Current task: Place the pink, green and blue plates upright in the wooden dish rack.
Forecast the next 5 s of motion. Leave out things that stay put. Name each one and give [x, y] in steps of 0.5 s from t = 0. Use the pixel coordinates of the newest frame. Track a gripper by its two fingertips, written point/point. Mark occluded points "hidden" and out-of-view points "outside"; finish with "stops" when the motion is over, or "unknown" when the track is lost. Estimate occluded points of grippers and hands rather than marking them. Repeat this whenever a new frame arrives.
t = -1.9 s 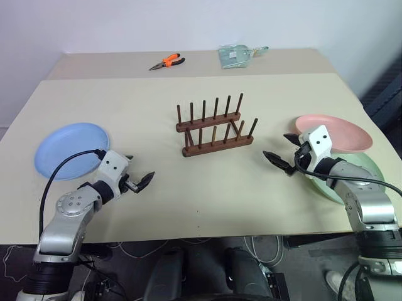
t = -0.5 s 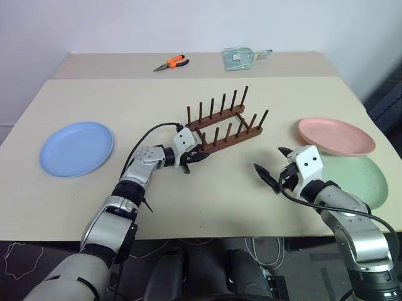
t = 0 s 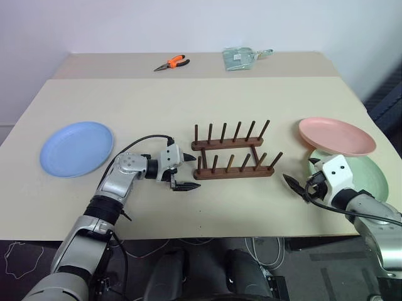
wooden dish rack: [234, 155] [234, 155] [232, 136] [231, 134] [230, 134] [231, 133] [234, 133] [237, 133] [235, 134] stops
pink plate: [337, 136] [336, 137] [332, 136] [331, 135] [328, 120] [309, 66] [285, 88] [286, 109] [289, 114] stops
green plate: [348, 178] [347, 179] [344, 177] [342, 176] [343, 175] [343, 174] [348, 178] [354, 180] [352, 176] [354, 169] [357, 51]
left gripper: [197, 159]/[201, 185] [203, 186]/[205, 194] [209, 157]/[212, 163] [204, 160]/[208, 166] [217, 169]/[221, 177] [210, 168]/[214, 175] [207, 166]/[211, 173] [207, 168]/[211, 175] [213, 170]/[217, 178] [215, 172]/[219, 180] [203, 157]/[208, 164]
right gripper: [283, 174]/[308, 159] [262, 181]/[265, 179] [257, 158]/[261, 156] [290, 161]/[309, 143] [330, 137]/[334, 131] [299, 96]/[307, 94] [276, 110]/[283, 109] [290, 134]/[312, 122] [294, 171]/[319, 156] [314, 175]/[323, 168] [330, 67]/[344, 66]

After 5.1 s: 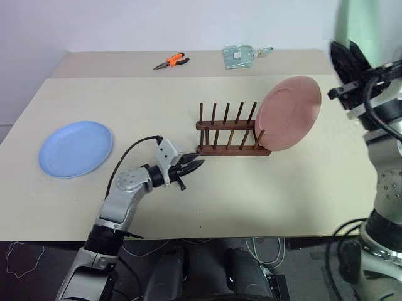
pink plate: [288, 114] [285, 112] stops
green plate: [358, 22] [227, 83] [235, 97] [237, 110] [236, 110] [240, 111] [238, 111] stops
blue plate: [75, 149] [72, 151] [70, 152] [70, 152] [68, 154] [67, 149] [101, 90] [164, 56] [170, 50] [185, 24] [191, 67]
left gripper: [200, 154]/[205, 160] [180, 157]/[185, 163] [184, 161]/[188, 166] [184, 161]/[189, 167] [86, 114]/[121, 120] [59, 157]/[58, 164] [73, 96]/[70, 102] [124, 54]/[122, 58] [116, 67]/[120, 71] [89, 102]/[112, 106] [137, 135]/[158, 142]
right gripper: [332, 41]/[349, 41] [224, 71]/[229, 73] [233, 80]/[237, 81] [236, 74]/[256, 73] [196, 107]/[213, 60] [173, 145]/[180, 104] [175, 138]/[182, 99] [175, 113]/[178, 79] [176, 94]/[179, 88] [178, 59]/[193, 56] [183, 88]/[197, 87]

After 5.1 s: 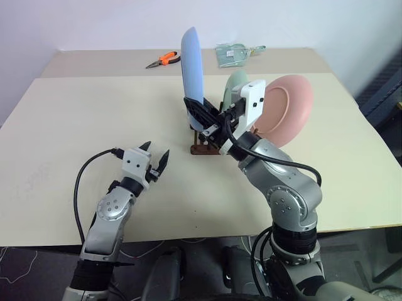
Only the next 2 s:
blue plate: [192, 79] [203, 103] [205, 108] stops
left gripper: [151, 141]/[170, 149] [156, 141]/[173, 150] [165, 144]/[182, 155] [176, 148]/[192, 160] [188, 152]/[202, 166]
right gripper: [184, 97]/[198, 97] [188, 105]/[207, 100] [220, 105]/[239, 99] [263, 105]/[274, 100] [306, 104]/[310, 101]

